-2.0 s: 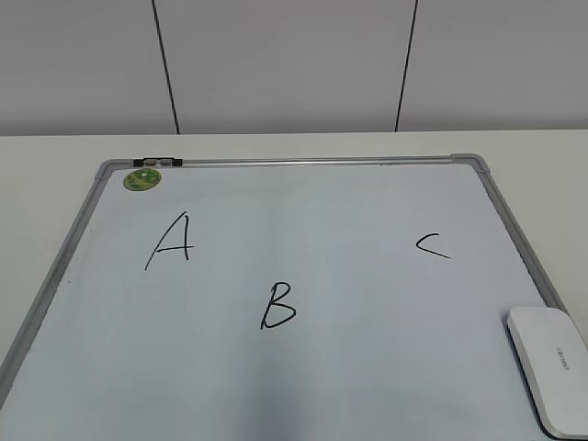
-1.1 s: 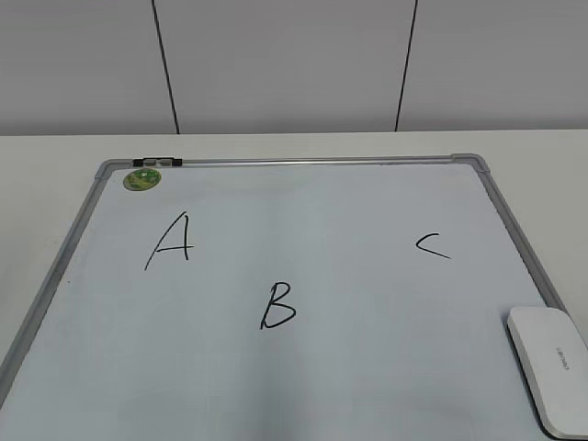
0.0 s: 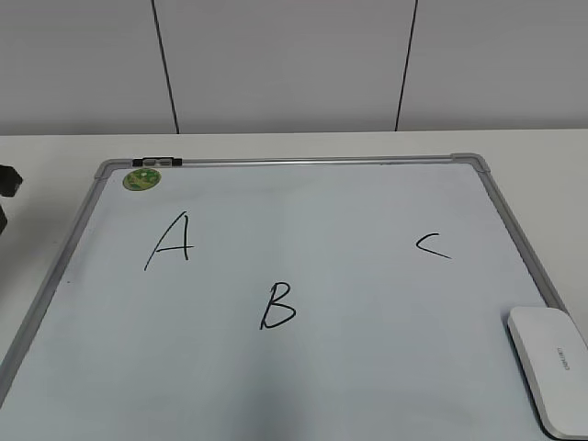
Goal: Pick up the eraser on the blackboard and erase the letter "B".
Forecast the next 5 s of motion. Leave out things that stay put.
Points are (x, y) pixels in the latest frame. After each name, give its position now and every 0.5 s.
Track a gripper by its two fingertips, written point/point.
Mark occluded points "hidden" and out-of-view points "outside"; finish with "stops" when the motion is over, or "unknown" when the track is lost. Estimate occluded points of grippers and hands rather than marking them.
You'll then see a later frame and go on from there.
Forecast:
left gripper: (0, 233)/(1, 232) (23, 229)/(44, 229) (44, 248)/(64, 248) (53, 257)/(68, 256) stops

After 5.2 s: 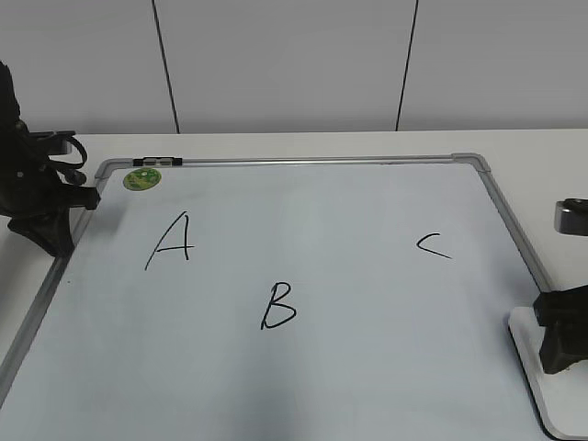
white board eraser: (557, 371) (557, 371) (557, 371) (557, 371) (551, 360) (508, 316) (421, 278) (356, 286) (329, 293) (318, 300) (299, 315)
right gripper: (548, 372)/(586, 367) (530, 371)/(586, 366) (521, 373)/(586, 363) (521, 368)/(586, 354) (515, 355)/(586, 343) (470, 311)/(543, 301) (385, 277)/(447, 260) (322, 286)/(379, 265) (295, 293)/(351, 270) (283, 301)/(337, 275) (263, 317)/(317, 286)

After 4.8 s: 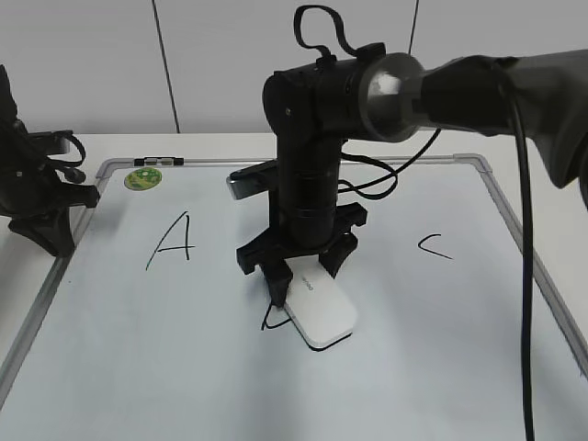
white board eraser: (313, 304) (284, 326) (288, 325) (302, 312) (342, 283) (413, 265) (508, 272) (536, 277) (534, 281) (531, 282) (527, 280)
right gripper: (277, 306)/(332, 277) (247, 330)/(302, 296) (252, 328)/(306, 296) (267, 314)/(322, 285) (309, 284)/(362, 261) (379, 263)/(435, 247) (471, 268)/(537, 259) (500, 273)/(567, 266) (498, 278)/(564, 271) (496, 274)/(560, 269) (494, 256)/(559, 255)

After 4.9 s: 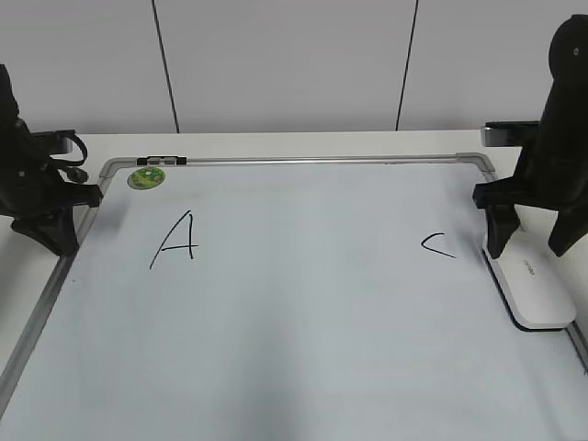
left gripper: (61, 256)/(73, 255) (23, 222)/(76, 218) outside outside outside outside outside outside outside outside outside
right gripper: (493, 257)/(558, 255) (505, 254)/(568, 252) (530, 258)/(586, 256) outside outside outside outside outside outside outside outside

